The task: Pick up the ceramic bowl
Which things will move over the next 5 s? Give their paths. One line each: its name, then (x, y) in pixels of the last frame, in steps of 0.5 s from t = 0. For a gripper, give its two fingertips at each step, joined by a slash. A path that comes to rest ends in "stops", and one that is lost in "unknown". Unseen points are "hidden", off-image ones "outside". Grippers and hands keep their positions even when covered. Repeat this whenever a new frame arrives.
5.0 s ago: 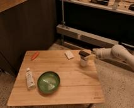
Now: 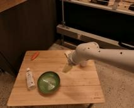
robot's right gripper: (63, 70)/(67, 56) (61, 72)/(65, 57) (59, 73)/(64, 59) (57, 74)/(62, 60) (56, 75)/(61, 61) (54, 76)/(60, 61) (53, 76)/(59, 62) (53, 77)/(59, 64) (52, 78)/(58, 64) (52, 78)/(58, 64) (51, 77)/(58, 66)

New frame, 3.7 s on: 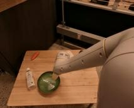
robot's right gripper: (52, 77)/(59, 64) (52, 78)/(58, 65) (52, 77)/(59, 65) (51, 76)/(59, 66) (53, 74)/(61, 67) (53, 74)/(61, 68) (53, 76)/(60, 70) (52, 78)/(58, 71) (52, 78)/(57, 73) (53, 76)/(55, 75) (53, 74)/(54, 73)

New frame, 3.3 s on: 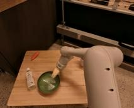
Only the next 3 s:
robot's right gripper: (52, 77)/(59, 71) (51, 79)/(58, 72) (53, 77)/(56, 74) (53, 75)/(55, 74) (53, 74)/(54, 72) (52, 73)/(54, 71) (52, 72)/(54, 71)

